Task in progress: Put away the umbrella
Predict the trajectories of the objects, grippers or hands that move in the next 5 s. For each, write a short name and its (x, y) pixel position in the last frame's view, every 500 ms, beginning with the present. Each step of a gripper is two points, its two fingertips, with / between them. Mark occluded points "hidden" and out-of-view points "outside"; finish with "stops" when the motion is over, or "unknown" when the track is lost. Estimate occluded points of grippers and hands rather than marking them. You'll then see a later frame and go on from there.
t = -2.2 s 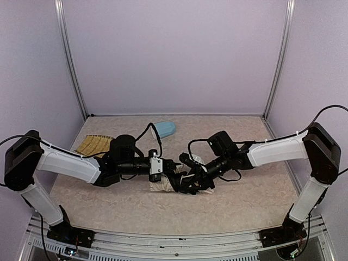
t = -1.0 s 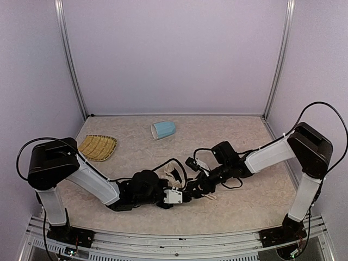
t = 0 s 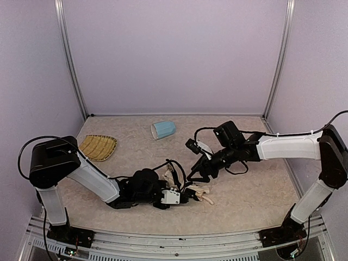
beige and black folding umbrella: (185, 185) (185, 188) (184, 189) (185, 188) (181, 174) (180, 165) (180, 159) (182, 172) (183, 178) stops
robot's left gripper: (179, 192)/(179, 193) (178, 194)/(178, 195) (176, 194)/(176, 194) (167, 179)/(170, 196) (153, 179)/(157, 188) (162, 167)/(166, 184) (171, 176)/(171, 177) (167, 185)/(167, 185) (164, 191)/(164, 192) (164, 189)/(164, 189) (151, 171)/(151, 171)
robot's right gripper: (188, 179)/(193, 170) (178, 188)/(187, 181) (178, 189)/(182, 186) (178, 187)/(180, 185) (178, 176)/(179, 173) (178, 158)/(178, 153) (178, 158)/(178, 154) (178, 173)/(180, 170) (182, 180)/(188, 169) (186, 186)/(190, 176) (186, 185)/(189, 178)

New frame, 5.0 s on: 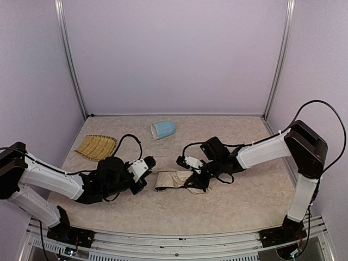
robot's left gripper: (151, 170)/(151, 171) (167, 187)/(167, 187) (172, 173)/(172, 173) (160, 165)/(160, 165) (156, 164)/(156, 164) (156, 163)/(157, 163) (158, 165)/(158, 165) (159, 166)/(159, 166) (158, 165)/(158, 165) (163, 167)/(163, 167) (174, 163)/(174, 163)
robot's right gripper: (186, 185)/(189, 178) (186, 185)/(189, 178) (186, 188)/(192, 177) (180, 174)/(192, 157) (154, 184)/(162, 164) (163, 183)/(163, 181) (179, 174)/(179, 174) (173, 189)/(177, 173) (170, 181)/(170, 176) (179, 176)/(179, 174) (186, 181)/(187, 177)

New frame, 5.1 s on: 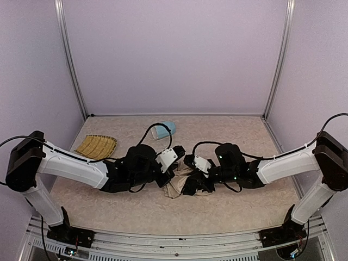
beige and black folding umbrella: (188, 182) (192, 183) (196, 192) (195, 194) (191, 199) (186, 199) (186, 191) (189, 169) (193, 147) (198, 164) (199, 169)
robot's left gripper: (177, 164)/(177, 164) (191, 175)/(191, 176) (188, 194)/(188, 195) (183, 199)/(183, 200) (175, 194)/(175, 194) (171, 187)/(171, 187) (159, 173)/(159, 173) (161, 178)/(161, 178) (172, 180)/(172, 181) (175, 189)/(175, 190) (178, 188)/(178, 189)
robot's right gripper: (187, 178)/(188, 176) (195, 174)/(195, 173) (198, 185)/(200, 176) (191, 155)/(195, 147) (190, 197)/(192, 186) (184, 208)/(187, 191) (180, 198)/(181, 193) (187, 164)/(190, 161) (193, 147)/(195, 142) (198, 167)/(201, 164) (195, 170)/(202, 165)

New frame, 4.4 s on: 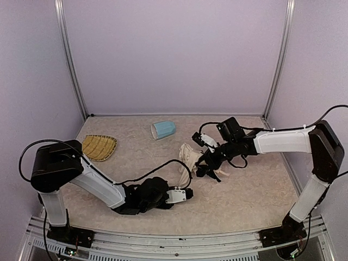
beige and black folding umbrella: (198, 163) (199, 169) (199, 171) (199, 171) (199, 171) (198, 169) (193, 157) (195, 160) (195, 170) stops
robot's left gripper: (175, 188)/(175, 189) (178, 188)/(178, 188) (178, 189)/(178, 189) (178, 189)/(178, 189) (165, 179)/(170, 199) (166, 172)/(174, 183) (177, 175)/(181, 183) (175, 178)/(175, 178) (168, 185)/(168, 186) stops
robot's right gripper: (197, 164)/(200, 161) (196, 169)/(202, 165) (195, 174)/(203, 164) (191, 170)/(202, 161) (191, 172)/(197, 167) (191, 172)/(195, 167) (188, 156)/(191, 151) (191, 158)/(194, 154) (188, 171)/(199, 161) (190, 174)/(201, 157) (193, 179)/(200, 169)

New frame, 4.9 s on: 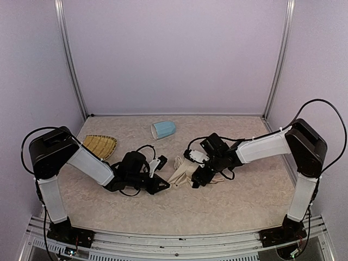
beige and black folding umbrella: (195, 172) (196, 159) (190, 161) (185, 179) (183, 190) (183, 194) (182, 191) (182, 190) (183, 192) stops
robot's left gripper: (168, 186)/(169, 186) (172, 192)/(173, 193) (176, 167)/(176, 167) (182, 152)/(182, 152) (176, 165)/(177, 165) (176, 170)/(176, 170) (177, 168)/(177, 168) (152, 130)/(166, 140) (156, 170)/(166, 183) (169, 184)/(174, 203) (171, 193)/(172, 197)
robot's right gripper: (193, 181)/(202, 169) (196, 171)/(199, 167) (196, 160)/(195, 153) (189, 189)/(188, 181) (180, 198)/(178, 190) (181, 197)/(180, 189) (184, 200)/(183, 193) (184, 198)/(184, 191) stops

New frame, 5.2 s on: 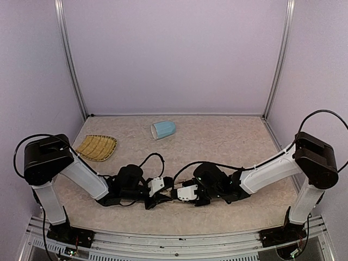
beige and black folding umbrella: (184, 192) (183, 194) (183, 196) (183, 198) (183, 199) (183, 200) (188, 189) (190, 179) (190, 179) (189, 175) (188, 173)
robot's left gripper: (171, 193)/(171, 198) (167, 191)/(169, 197) (168, 194)/(170, 200) (169, 196)/(170, 203) (169, 197)/(170, 203) (168, 198)/(168, 204) (173, 188)/(174, 194) (176, 180)/(178, 183) (175, 180)/(177, 182) (174, 177)/(177, 180) (174, 175)/(177, 178)
robot's right gripper: (186, 197)/(185, 189) (193, 206)/(191, 182) (198, 169)/(207, 145) (188, 174)/(195, 171) (175, 185)/(178, 185) (175, 173)/(175, 173) (175, 161)/(175, 161) (179, 167)/(179, 167) (179, 176)/(179, 176) (181, 184)/(182, 181) (187, 182)/(189, 180)

